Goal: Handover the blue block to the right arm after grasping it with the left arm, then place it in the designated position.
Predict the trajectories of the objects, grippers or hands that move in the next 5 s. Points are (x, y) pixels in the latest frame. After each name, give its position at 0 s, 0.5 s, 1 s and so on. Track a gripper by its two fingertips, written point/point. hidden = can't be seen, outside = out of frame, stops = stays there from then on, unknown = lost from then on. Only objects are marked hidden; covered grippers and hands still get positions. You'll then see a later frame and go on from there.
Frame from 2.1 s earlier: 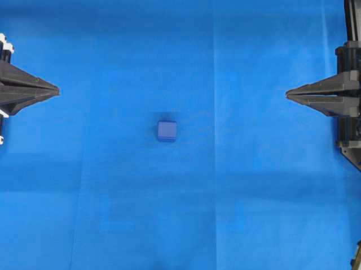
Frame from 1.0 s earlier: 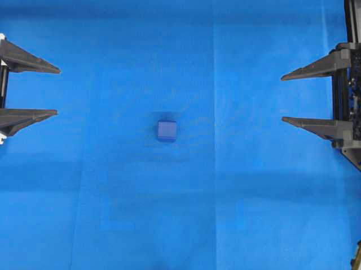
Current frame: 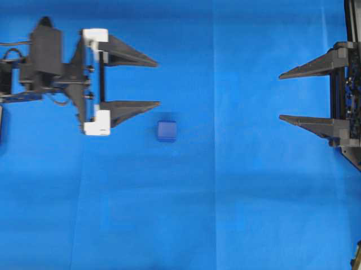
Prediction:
robot's left gripper: (157, 59)/(158, 108) (176, 59)/(179, 105) (178, 79)/(181, 122) (180, 87)/(183, 130) (181, 88)/(183, 130) (180, 88)/(183, 131) (179, 89)/(183, 131) (176, 107)/(178, 145) (174, 117)/(177, 152) (172, 119)/(174, 153) (172, 125)/(173, 145)
robot's right gripper: (285, 123)/(282, 71) (285, 123)/(281, 71) (283, 123)/(280, 72) (283, 123)/(280, 72) (283, 123)/(280, 72) (283, 123)/(280, 71) (283, 123)/(280, 72) (280, 124)/(277, 73) (277, 125)/(274, 74) stops

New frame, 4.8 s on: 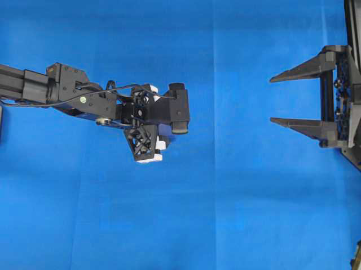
blue block: (167, 131) (166, 130) (163, 127) (160, 120) (156, 113) (156, 112) (156, 112) (155, 109) (151, 104) (149, 101) (149, 101)
robot's left gripper: (172, 125)/(173, 145) (171, 126)/(172, 145) (169, 123)/(170, 144) (166, 111)/(166, 136) (164, 104)/(164, 130) (164, 103)/(164, 130) (164, 104)/(164, 130) (162, 102)/(162, 128) (160, 93)/(159, 121) (158, 91)/(157, 119) (158, 90)/(157, 119)

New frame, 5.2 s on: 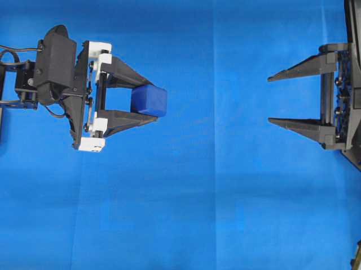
robot's right gripper: (273, 129)/(270, 75) (267, 123)/(267, 80) (262, 114)/(260, 83) (263, 121)/(261, 92) (263, 122)/(261, 92) (263, 121)/(261, 93) (262, 120)/(261, 91) (232, 120)/(224, 91) (177, 121)/(160, 96) (152, 126)/(131, 101) (152, 126)/(132, 102)

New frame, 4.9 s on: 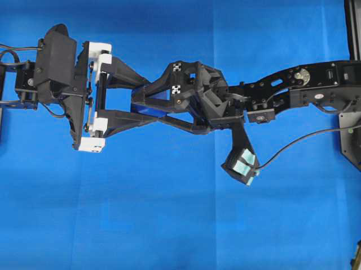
blue block: (149, 101) (149, 101) (150, 102) (153, 102) (163, 101) (204, 95) (230, 92) (232, 95) (240, 91) (243, 84) (243, 85)
robot's left gripper: (158, 90)/(157, 118) (157, 91)/(156, 120) (158, 92)/(156, 120) (158, 85)/(156, 127) (155, 80)/(152, 131) (151, 80)/(148, 131) stops
robot's right gripper: (152, 127)/(131, 102) (148, 121)/(137, 109) (147, 121)/(137, 108) (147, 121)/(137, 108) (162, 120)/(152, 106) (215, 113)/(211, 97) (225, 111)/(221, 95) (227, 111)/(225, 85) (233, 108)/(233, 81) (234, 100)/(236, 74) (234, 101)/(236, 76)

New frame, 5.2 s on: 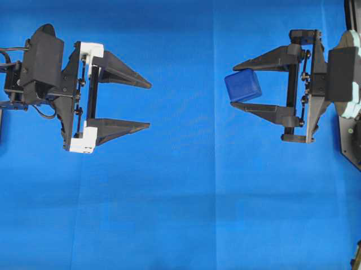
blue block: (243, 86) (243, 86) (245, 89) (249, 93) (252, 96) (248, 98) (217, 104) (182, 115) (168, 124) (162, 130) (161, 131)
robot's right gripper: (234, 102)/(236, 76) (234, 102)/(236, 76) (234, 104)/(237, 80) (240, 109)/(244, 86) (241, 109)/(244, 87) (238, 111)/(242, 89) (205, 115)/(209, 95) (170, 129)/(172, 111) (156, 140)/(157, 123) (153, 142)/(155, 125) (153, 145)/(155, 128)

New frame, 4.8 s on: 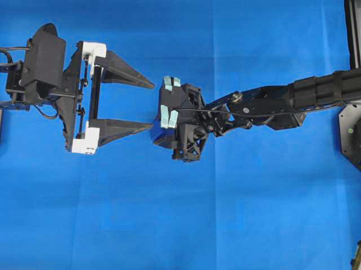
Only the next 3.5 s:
blue block: (161, 130) (161, 132) (170, 131) stops
robot's right gripper: (152, 143)/(154, 127) (153, 145)/(155, 127) (153, 150)/(158, 118) (172, 134)/(178, 99) (219, 112)/(226, 72) (246, 105)/(253, 63) (243, 110)/(248, 68) (252, 116)/(251, 70)

